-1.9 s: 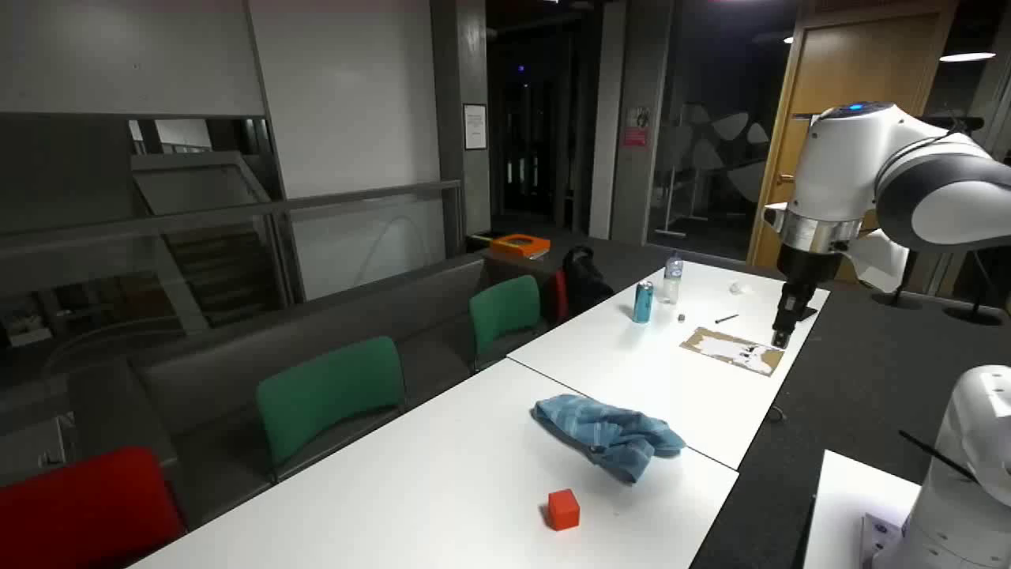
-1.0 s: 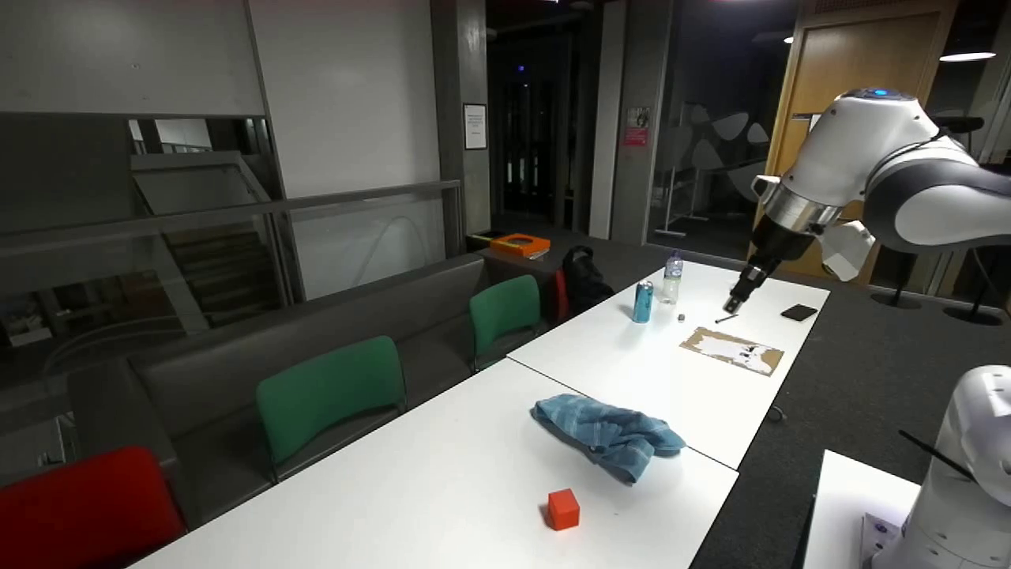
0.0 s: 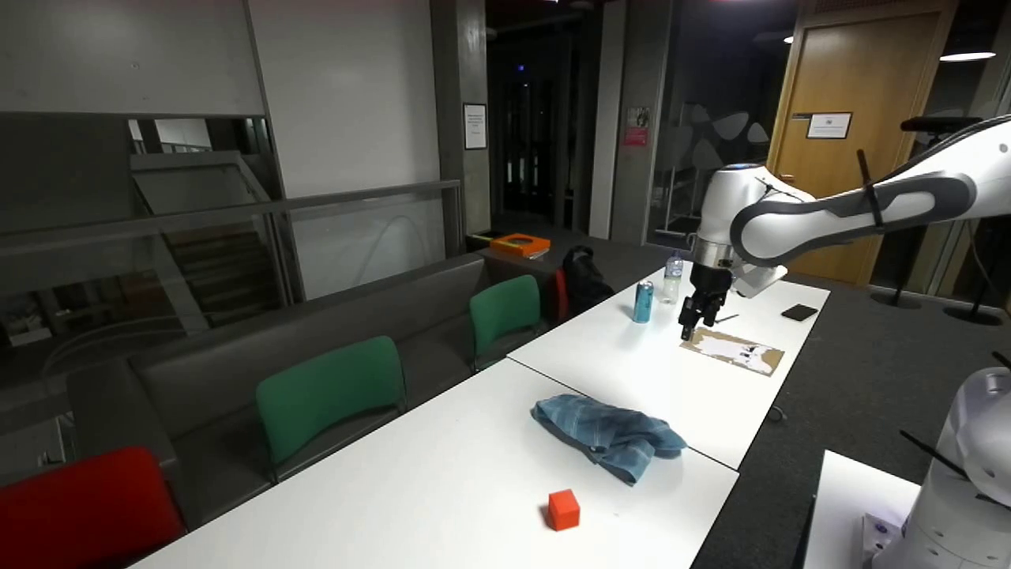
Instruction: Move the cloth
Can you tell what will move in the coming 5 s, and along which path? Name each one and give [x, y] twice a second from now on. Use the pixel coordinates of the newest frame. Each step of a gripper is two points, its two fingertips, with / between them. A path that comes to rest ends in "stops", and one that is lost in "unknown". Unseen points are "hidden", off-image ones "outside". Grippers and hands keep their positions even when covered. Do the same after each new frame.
gripper: [706, 325]/[686, 339] [705, 330]/[689, 348] [698, 350]/[696, 369] [679, 361]/[679, 375] [661, 367]/[660, 382] [619, 417]/[617, 436] [626, 438]/[628, 461] [627, 430]/[629, 453] [641, 419]/[640, 442] [659, 412]/[657, 434] [652, 408]/[650, 430]

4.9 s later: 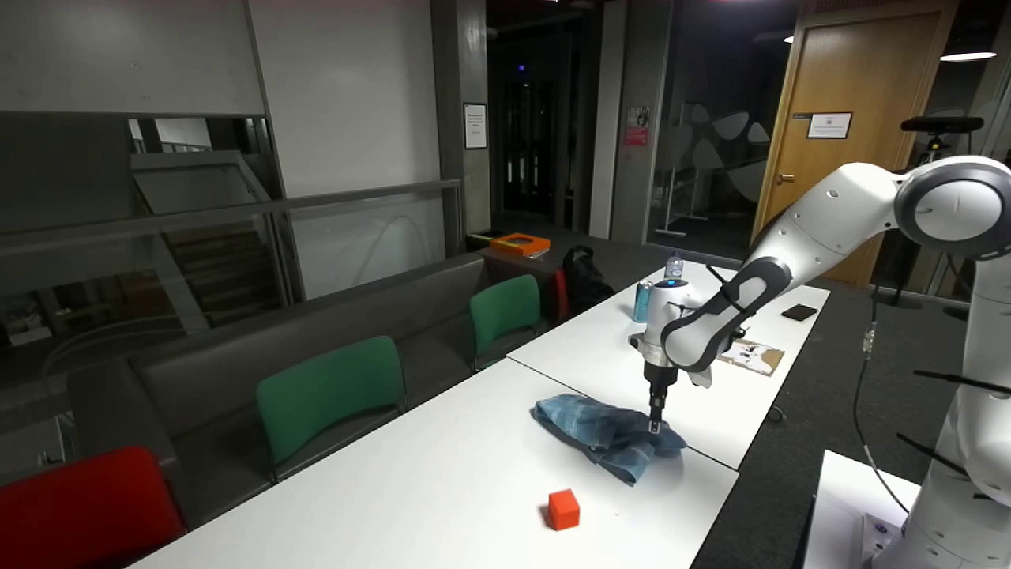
blue checked cloth: [610, 435] [610, 435] [610, 435] [611, 433] [615, 428] [627, 413] [639, 399] [652, 395] [668, 397] [677, 402] [673, 409]
gripper: [656, 409]/[654, 431] [648, 415]/[646, 437] [644, 430]/[643, 448] [641, 437]/[641, 442] [646, 419]/[646, 420] [656, 387]/[656, 388] [660, 367]/[660, 368] [677, 365]/[677, 365] [691, 364]/[690, 365] [699, 365]/[697, 365] [688, 374]/[686, 374]

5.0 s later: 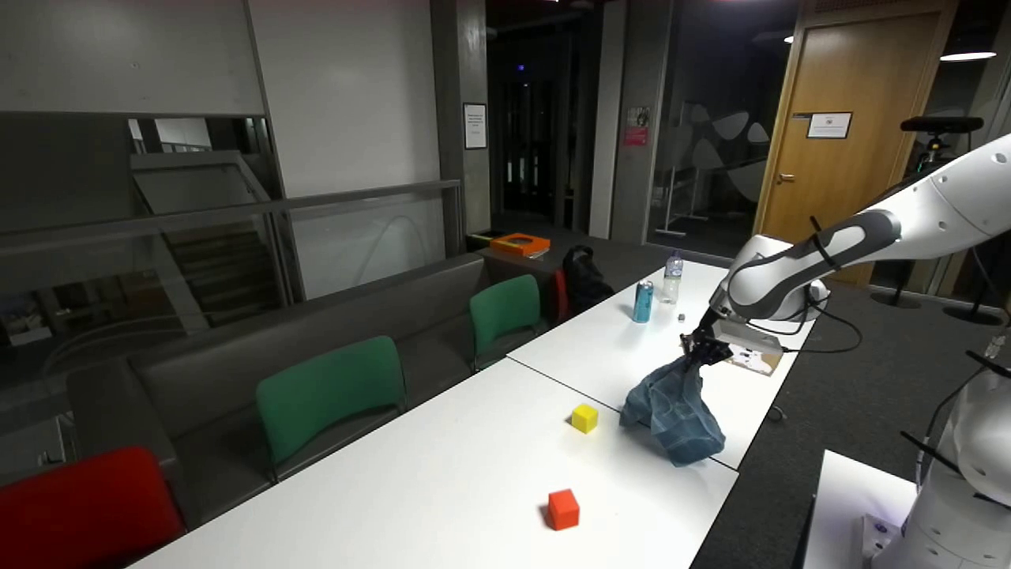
blue checked cloth: [673, 409] [675, 444] stops
gripper: [688, 374]/[686, 374] [685, 378]/[666, 372] [692, 400]/[657, 400] [683, 411]/[651, 417] [656, 417]/[625, 424] [650, 433]/[618, 440] [661, 446]/[626, 451] [671, 457]/[633, 460] [678, 460]/[639, 461] stops

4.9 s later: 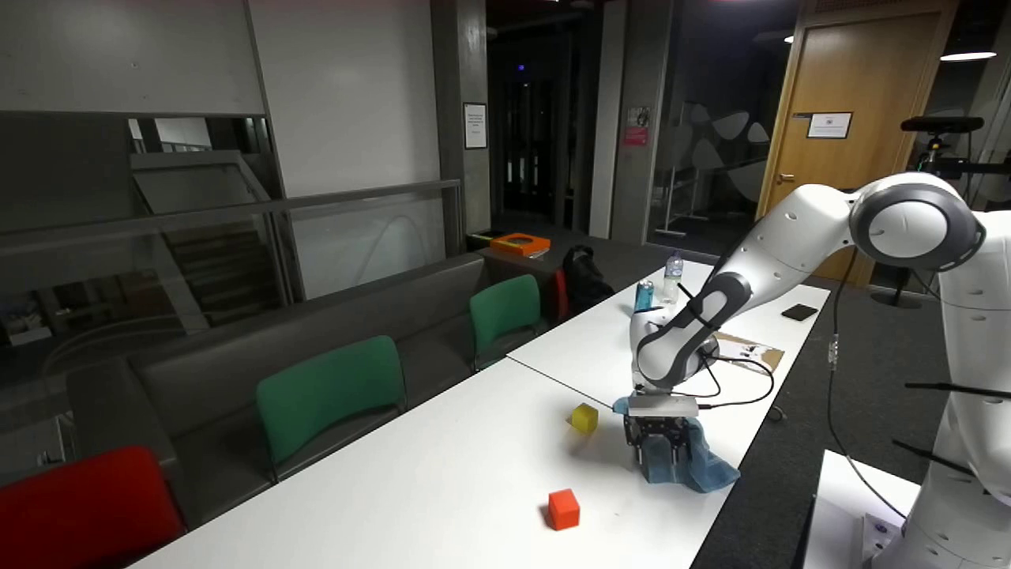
gripper: [673, 462]/[641, 461] [661, 465]/[653, 465] [659, 463]/[647, 463] [664, 459]/[630, 457] [662, 463]/[628, 461] [648, 467]/[636, 466] [645, 467]/[638, 467] [658, 464]/[629, 462] [666, 460]/[629, 458] [663, 463]/[637, 462] [652, 465]/[649, 465]

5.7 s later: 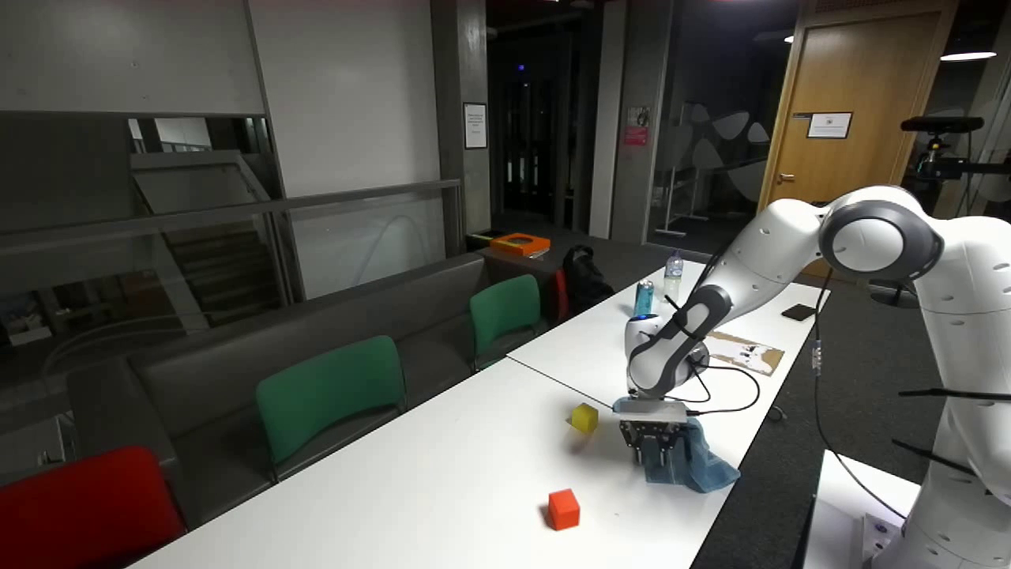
blue checked cloth: [675, 444] [678, 444] [679, 444] [679, 443] [680, 442] [685, 434] [677, 429] [668, 424] [660, 419] [662, 411] [668, 414]
gripper: [661, 464]/[642, 462] [674, 457]/[638, 455] [667, 459]/[649, 458] [658, 458]/[657, 458] [661, 443]/[659, 443] [685, 420]/[683, 420] [679, 396]/[677, 395] [660, 375]/[658, 374] [654, 361]/[653, 360] [668, 356]/[667, 355] [670, 360]/[669, 359]

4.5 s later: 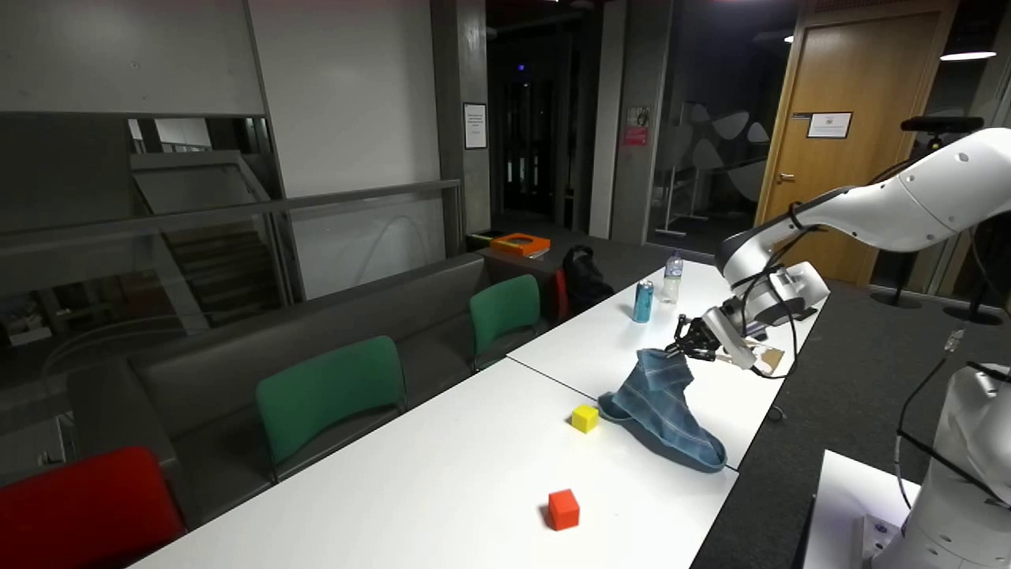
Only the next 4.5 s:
blue checked cloth: [662, 411] [668, 413] [667, 424] [667, 425] [666, 426] [656, 420] [632, 409] [625, 403] [620, 387] [622, 380]
gripper: [667, 356]/[666, 355] [672, 359]/[671, 358] [645, 380]/[644, 379] [636, 389]/[635, 388] [635, 390]/[634, 389] [624, 373]/[623, 372] [614, 356]/[613, 354] [609, 347]/[608, 346] [612, 322]/[611, 321] [626, 318]/[625, 317]

